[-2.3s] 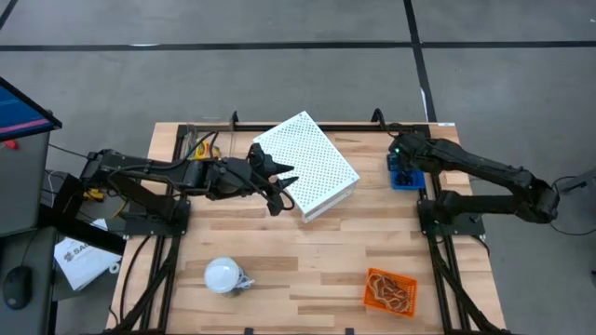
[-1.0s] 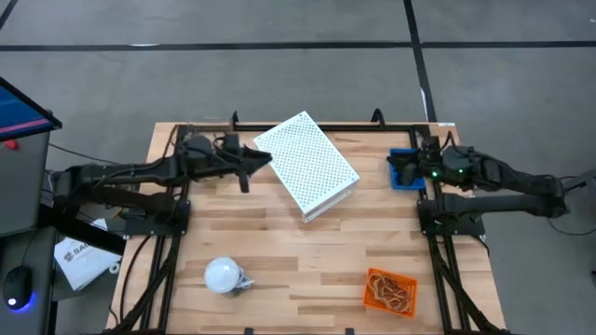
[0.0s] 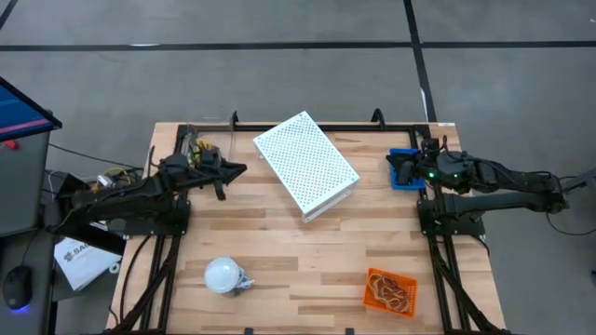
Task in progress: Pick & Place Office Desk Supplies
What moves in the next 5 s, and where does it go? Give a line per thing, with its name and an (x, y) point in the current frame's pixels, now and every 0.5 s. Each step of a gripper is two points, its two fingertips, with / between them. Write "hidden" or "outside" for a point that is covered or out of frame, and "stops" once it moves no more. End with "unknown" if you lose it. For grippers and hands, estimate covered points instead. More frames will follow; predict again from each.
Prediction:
robot's left gripper: (247, 166)/(247, 168) (238, 173)/(238, 173) (226, 172)/(226, 172) (225, 170)/(225, 170) (229, 174)/(229, 174) (232, 178)/(232, 178) (232, 179)/(232, 179) (232, 179)/(232, 179) (232, 179)/(232, 179) (232, 179)/(232, 179) (238, 170)/(238, 170)
robot's right gripper: (386, 156)/(391, 154) (387, 155)/(392, 153) (388, 154)/(394, 151) (387, 153)/(394, 150) (399, 150)/(405, 144) (386, 184)/(386, 176) (377, 205)/(376, 194) stops

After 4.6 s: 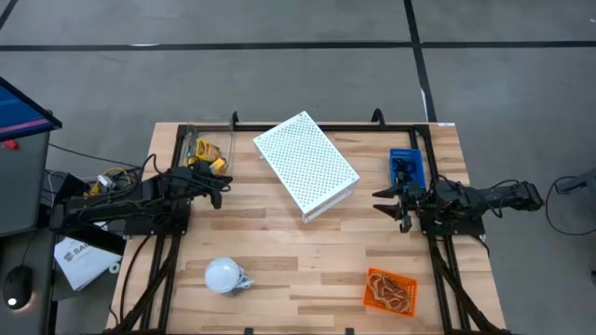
clear plastic container with crayon boxes: (208, 154) (208, 154) (208, 154) (208, 154) (208, 154) (208, 154) (208, 154) (208, 154) (208, 154) (202, 150) (200, 142)
robot's left gripper: (232, 179)/(232, 179) (238, 166)/(238, 166) (204, 126)/(204, 126) (227, 117)/(231, 117) (202, 119)/(213, 118) (216, 143)/(226, 144) (229, 154)/(238, 155) (228, 150)/(236, 151) (231, 152)/(236, 153) (228, 149)/(228, 149) (225, 147)/(225, 148)
robot's right gripper: (372, 205)/(372, 195) (374, 201)/(373, 191) (416, 172)/(412, 161) (438, 159)/(433, 149) (435, 154)/(430, 146) (434, 152)/(429, 144) (435, 153)/(430, 145) stops

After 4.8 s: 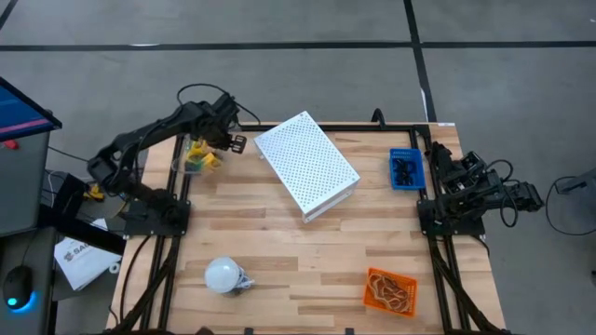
clear plastic container with crayon boxes: (199, 145) (200, 138) (214, 131) (246, 127) (257, 130) (269, 133) (283, 137) (295, 140) (305, 148) (300, 157) (301, 158)
robot's left gripper: (225, 146)/(225, 146) (222, 145)/(222, 145) (229, 135)/(229, 135) (263, 143)/(263, 143) (275, 149)/(275, 149) (280, 154)/(280, 154) (281, 155)/(281, 155) (286, 163)/(286, 163) (293, 172)/(293, 172) (295, 181)/(295, 181) (296, 173)/(295, 180)

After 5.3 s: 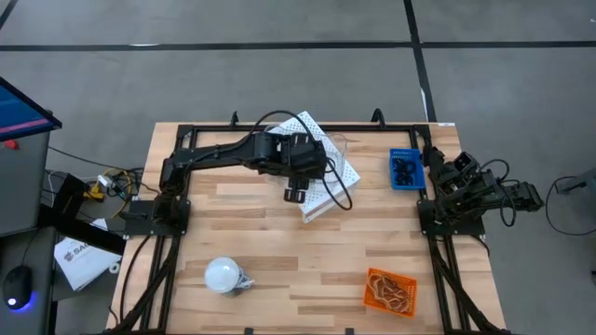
clear plastic container with crayon boxes: (301, 158) (301, 158) (301, 158) (301, 158) (301, 158) (301, 158) (306, 156) (316, 153) (314, 155) stops
robot's left gripper: (309, 164)/(307, 178) (283, 125)/(288, 135) (245, 134)/(249, 141) (232, 138)/(235, 150) (229, 137)/(232, 149) (234, 137)/(236, 149) stops
robot's right gripper: (429, 154)/(423, 147) (413, 164)/(407, 157) (366, 171)/(364, 161) (323, 186)/(324, 175) (322, 197)/(322, 185) (330, 190)/(329, 179) (335, 184)/(334, 181) (346, 180)/(346, 179) (350, 180)/(349, 179) (350, 183)/(347, 175) (325, 187)/(322, 175)

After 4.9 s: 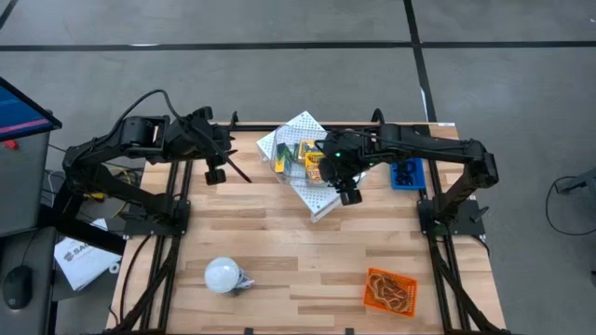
clear plastic container with crayon boxes: (313, 157) (313, 157) (312, 157) (312, 158) (312, 160) (321, 164) (328, 164) stops
robot's right gripper: (329, 187)/(325, 175) (318, 186)/(317, 178) (317, 185)/(316, 180) (315, 183)/(314, 178) (324, 186)/(324, 185) (337, 185)/(337, 185) (350, 181)/(350, 181) (354, 182)/(352, 179) (354, 181)/(350, 172) (354, 182)/(351, 172) (356, 190)/(355, 187)

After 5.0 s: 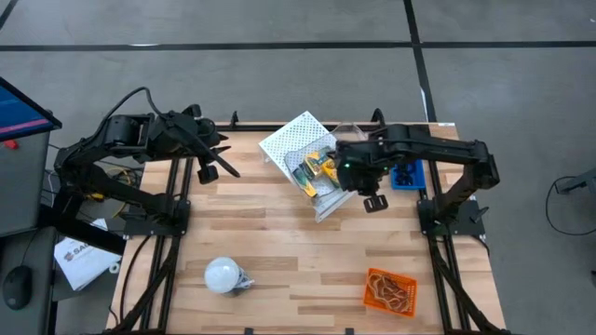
clear plastic container with crayon boxes: (328, 165) (328, 165) (327, 163) (318, 155) (308, 145) (305, 142) (304, 141) (300, 137) stops
robot's right gripper: (356, 190)/(355, 187) (361, 195)/(361, 195) (355, 180)/(355, 180) (344, 172)/(344, 172) (333, 161)/(333, 161) (333, 165)/(333, 165) (326, 158)/(326, 158) (321, 152)/(321, 152) (333, 143)/(333, 143) (332, 144)/(332, 144) (374, 159)/(374, 158)

